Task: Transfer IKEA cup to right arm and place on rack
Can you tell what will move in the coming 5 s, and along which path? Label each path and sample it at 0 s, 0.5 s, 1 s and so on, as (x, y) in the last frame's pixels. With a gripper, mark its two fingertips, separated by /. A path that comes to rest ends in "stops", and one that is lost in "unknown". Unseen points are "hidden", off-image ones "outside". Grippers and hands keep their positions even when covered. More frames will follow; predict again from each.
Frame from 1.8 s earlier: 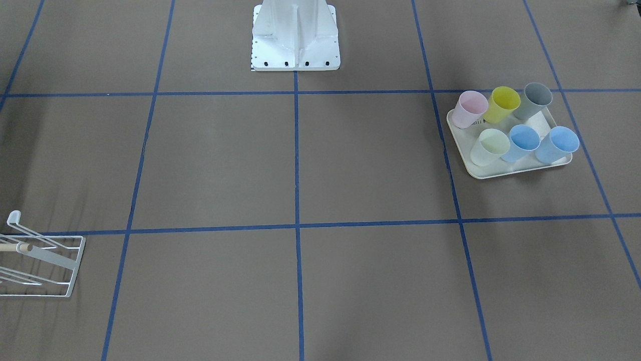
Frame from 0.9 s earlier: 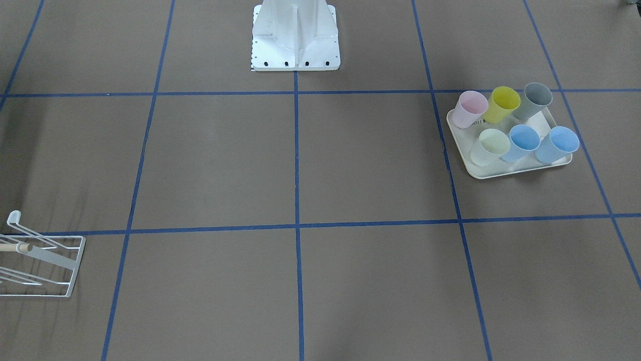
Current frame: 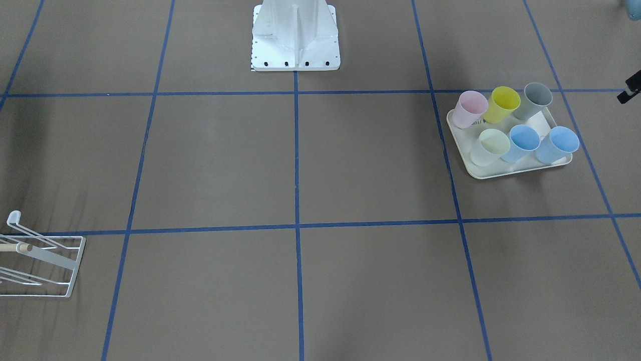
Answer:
grey cup: (533, 101) (533, 101) (533, 101) (533, 101) (533, 99) (532, 95) (531, 91) (540, 82) (565, 78) (603, 96) (632, 137)
robot's left gripper: (629, 85)/(601, 88) (596, 82)/(571, 87) (575, 87)/(548, 92) (565, 89)/(541, 93) (558, 90)/(537, 94) (551, 95)/(534, 97) (543, 96)/(539, 97) (547, 76)/(546, 76) (571, 66)/(571, 66) (603, 81)/(602, 81) outside

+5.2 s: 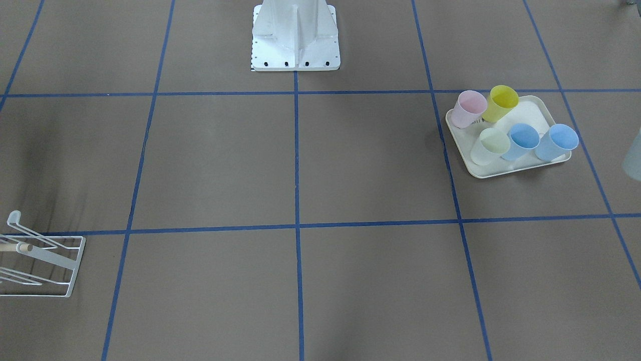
grey cup: (640, 156) (528, 179) (417, 201) (352, 189) (313, 158) (306, 154) (293, 150) (278, 144) (272, 144) (266, 144) (253, 149)
robot's left gripper: outside (564, 198)/(563, 199) (440, 207)/(440, 208) (338, 169)/(337, 169) (317, 148)/(317, 147) (314, 149)/(314, 149) (297, 143)/(297, 143) (282, 137)/(282, 137) (276, 140)/(276, 139) stops
robot's right gripper: outside outside (33, 240)/outside (138, 222)/(122, 226) (206, 174)/(205, 185) (235, 149)/(239, 163) (250, 146)/(253, 159) (255, 145)/(257, 158) (259, 145)/(261, 158) (259, 147)/(261, 159) (262, 155)/(264, 164)

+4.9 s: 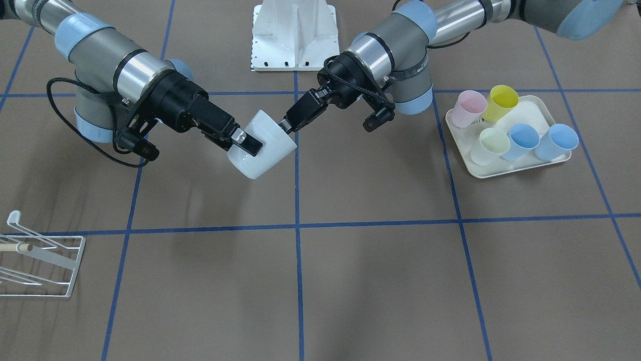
grey cup: (261, 144) (230, 162) (169, 199) (112, 235) hidden hidden hidden hidden hidden hidden hidden
robot's left gripper: (271, 139)/(271, 138) (280, 142)/(280, 135) (343, 158)/(340, 141) (465, 171)/(450, 162) (537, 142)/(515, 141) (562, 115)/(532, 116) (564, 108)/(533, 108) (564, 107)/(533, 108) stops
robot's right gripper: (260, 151)/(262, 162) (247, 163)/(249, 173) (168, 208)/(167, 222) (50, 280)/(32, 288) outside outside outside outside outside outside outside

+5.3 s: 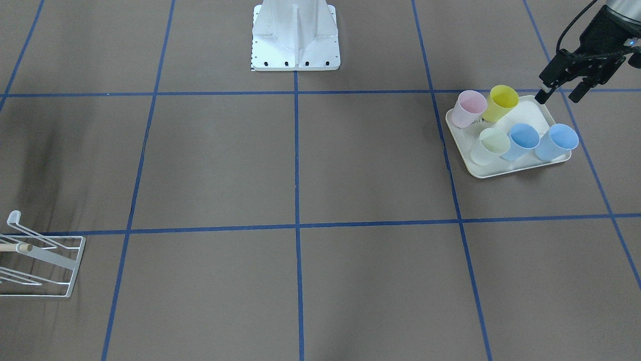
yellow cup: (501, 103) (501, 103) (501, 103) (501, 103) (501, 103) (501, 103) (500, 103) (500, 102) (513, 90) (551, 87) (575, 98)
robot's left gripper: (571, 100)/(540, 101) (586, 86)/(553, 89) (559, 85)/(529, 91) (543, 91)/(515, 96) (535, 92)/(507, 96) (529, 93)/(503, 97) (523, 98)/(502, 101) (512, 99)/(509, 99) (535, 82)/(535, 82) (585, 74)/(584, 75) (600, 103)/(599, 103)
robot's right gripper: outside outside (29, 184)/(3, 198) (78, 170)/(54, 185) (87, 166)/(64, 182) (93, 166)/(69, 181) (93, 166)/(70, 182) (95, 166)/(72, 182) (99, 166)/(75, 182) (116, 162)/(92, 178) (130, 159)/(107, 174)

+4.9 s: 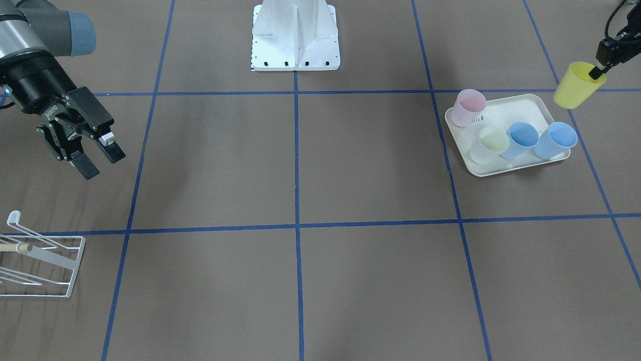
yellow cup: (578, 85) (568, 132) (482, 124) (380, 105) (338, 94) (314, 85) (291, 78) (275, 81) (236, 99) (151, 146) (36, 200)
robot's left gripper: (599, 92)/(598, 92) (578, 125)/(577, 125) (484, 130)/(483, 130) (376, 104)/(377, 103) (332, 80)/(333, 80) (309, 80)/(309, 80) (288, 74)/(289, 74) (276, 74)/(276, 74) (275, 71)/(278, 64) (289, 75)/(288, 50) (338, 97)/(312, 78)
robot's right gripper: (126, 160)/(102, 176) (156, 149)/(138, 165) (216, 119)/(202, 137) (254, 81)/(248, 104) (267, 70)/(264, 93) (267, 69)/(265, 92) (269, 76)/(266, 97) (271, 78)/(268, 98) (257, 95)/(255, 110) (167, 144)/(162, 162) (45, 203)/(24, 213)

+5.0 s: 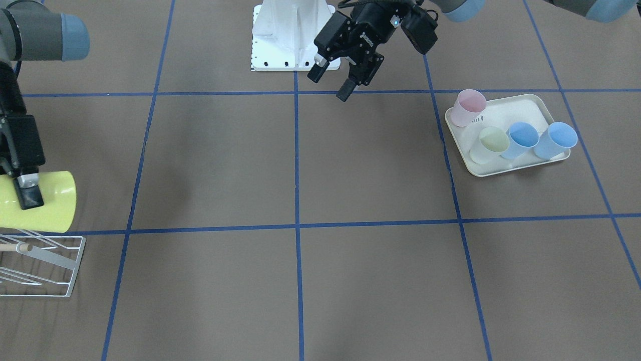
yellow cup: (33, 202) hidden hidden hidden hidden hidden hidden hidden (0, 279) stops
robot's left gripper: (340, 98)/(314, 79) (414, 114)/(378, 110) (464, 118)/(424, 119) (467, 117)/(427, 118) (466, 117)/(426, 117) (465, 116)/(425, 117) (466, 116)/(425, 117) (466, 117)/(426, 118) (466, 116)/(426, 117) (490, 113)/(450, 116) (521, 96)/(485, 100)
robot's right gripper: (42, 204)/(21, 215) outside outside outside outside outside outside outside outside outside outside

